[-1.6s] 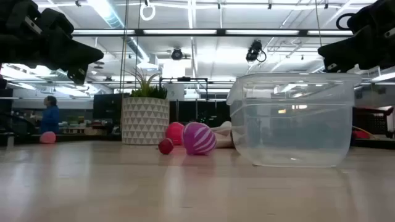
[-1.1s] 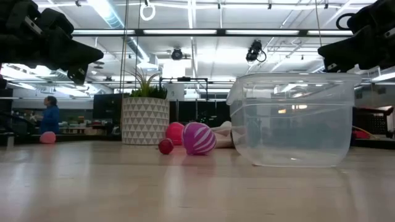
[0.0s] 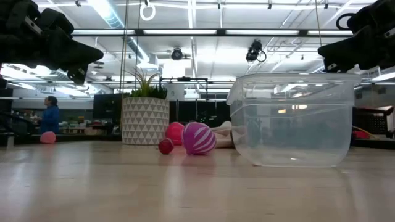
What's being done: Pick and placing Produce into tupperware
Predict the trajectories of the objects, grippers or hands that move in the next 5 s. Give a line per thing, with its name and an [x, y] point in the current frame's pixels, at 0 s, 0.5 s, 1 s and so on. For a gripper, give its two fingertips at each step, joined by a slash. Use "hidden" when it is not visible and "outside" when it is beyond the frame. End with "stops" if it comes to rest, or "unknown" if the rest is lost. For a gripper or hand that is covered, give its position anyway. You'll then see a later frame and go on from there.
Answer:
robot's left gripper: [102, 56]/[101, 55] [102, 57]/[101, 54] [102, 56]/[101, 55] [102, 56]/[101, 55] [102, 57]/[101, 54] [102, 55]/[101, 53] [103, 47]/[102, 46] outside outside outside outside
robot's right gripper: [319, 52]/[318, 53] [319, 52]/[318, 53] [319, 52]/[318, 53] [319, 52]/[318, 53] [319, 52]/[318, 53] [319, 52]/[318, 53] [318, 47]/[317, 48] [320, 10]/[319, 11] outside outside outside

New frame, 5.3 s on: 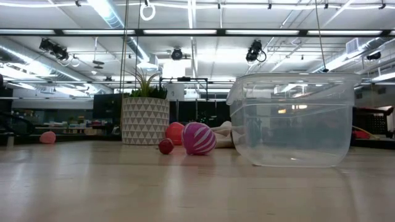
robot's left gripper: outside outside [78, 37]/[88, 36] [57, 85]/[69, 86] [61, 99]/[73, 99] [51, 116]/[65, 118] [42, 123]/[57, 128] [51, 124]/[71, 130] [29, 131]/[52, 139] [31, 136]/[55, 144] [37, 136]/[59, 143]
robot's right gripper: outside outside outside [266, 2]/[268, 3] [262, 7]/[263, 9] [262, 9]/[264, 11] stops

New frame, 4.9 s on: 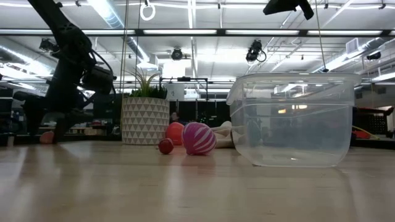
pink peach: [48, 138] [55, 138] [59, 138] [59, 138] [59, 138] [59, 138] [59, 138] [73, 118] [96, 85] [120, 52] [165, 25]
robot's left gripper: [35, 136]/[57, 144] [59, 133]/[80, 136] [58, 135]/[77, 137] [54, 136]/[71, 137] [52, 136]/[68, 137] [55, 136]/[65, 137] [56, 136]/[64, 137] [56, 134]/[64, 135] [77, 100]/[85, 99] [113, 54]/[119, 52] [168, 5]/outside

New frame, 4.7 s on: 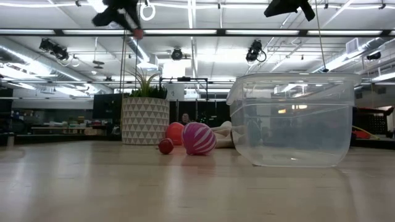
pink peach: [138, 33] [183, 19] [229, 5] [257, 22] [273, 44] [272, 61] [268, 76] [263, 88] [257, 90] [252, 92] [251, 92]
robot's left gripper: [135, 35]/[140, 30] [185, 1]/outside [227, 4]/outside [253, 19]/[256, 7] [267, 61]/[272, 51] [268, 53]/[271, 46] [262, 74]/[264, 68] [256, 87]/[260, 82] [248, 91]/[251, 87] [247, 90]/[249, 87] [245, 91]/[247, 87]
robot's right gripper: [264, 14]/[265, 16] [265, 18]/[266, 20] [268, 25]/[270, 26] [271, 26]/[272, 28] stops

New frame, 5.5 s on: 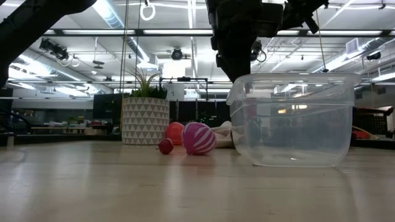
pink peach: [250, 111] [314, 146] [323, 147] stops
robot's left gripper: [242, 92]/[245, 87] [255, 87]/[260, 82] [275, 19]/[282, 12] outside outside outside outside outside outside [137, 47]/[137, 46] [129, 75]/[128, 75]

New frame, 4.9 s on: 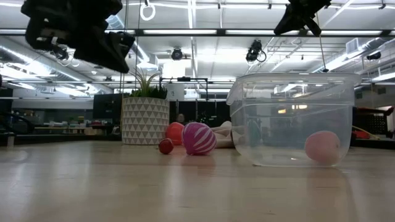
red cherry with stem: [165, 146] [165, 146] [165, 146] [165, 146] [165, 146] [164, 146] [163, 146] [166, 134] [180, 89] [222, 29] [253, 25]
robot's left gripper: [128, 70]/[127, 70] [177, 87]/[176, 87] [158, 103]/[157, 103] [161, 122]/[153, 123] [164, 137]/[150, 138] [171, 144]/[157, 147] [168, 151]/[158, 152] [164, 152]/[163, 152] [163, 114]/[163, 114] [219, 41]/[219, 41] [241, 32]/[241, 32]

